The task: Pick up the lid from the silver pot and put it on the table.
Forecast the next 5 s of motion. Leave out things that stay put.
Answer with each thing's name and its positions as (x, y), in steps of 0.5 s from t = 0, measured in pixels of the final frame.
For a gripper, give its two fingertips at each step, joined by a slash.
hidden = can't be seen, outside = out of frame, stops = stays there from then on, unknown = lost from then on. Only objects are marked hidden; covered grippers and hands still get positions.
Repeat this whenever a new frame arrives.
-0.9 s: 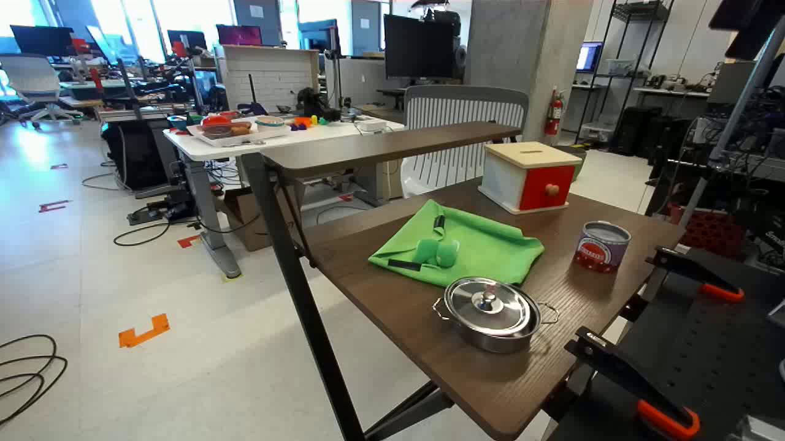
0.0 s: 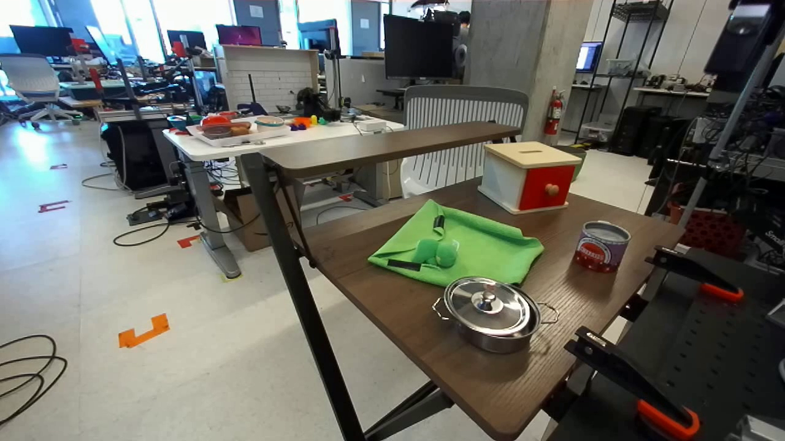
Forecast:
silver pot lid: (487, 305) (487, 305) (487, 305) (487, 305) (487, 305) (485, 308) (482, 312) (497, 291) (531, 242) (566, 194) (607, 176)
gripper: (728, 90)/(725, 77) (669, 170)/(658, 188) (608, 224)/(573, 259) (584, 241)/(546, 277) (532, 271)/(492, 307) (496, 292)/(471, 312) (479, 294)/(470, 301) (501, 294)/(493, 301) (528, 221)/(520, 224) (571, 191)/(566, 194) (612, 171)/(607, 174)

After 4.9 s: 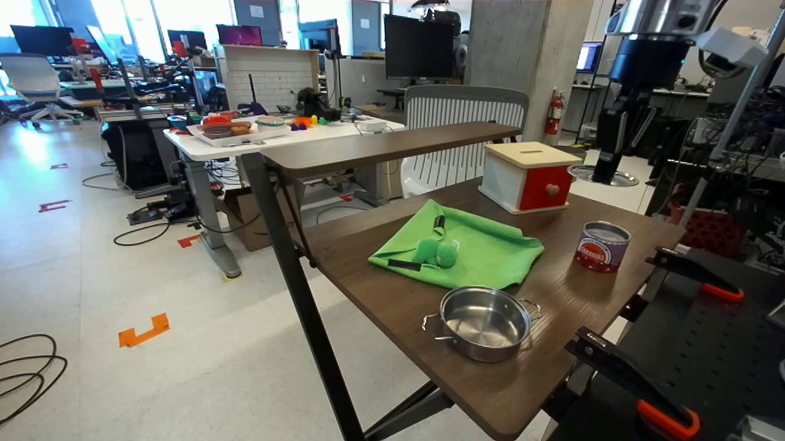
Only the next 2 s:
silver pot lid: (604, 175) (626, 184) (625, 200) (622, 216) (618, 232)
gripper: (607, 173)/(602, 175) (633, 180)/(628, 183) (634, 213)/(628, 215) (628, 225)/(616, 230) (624, 183)/(601, 190)

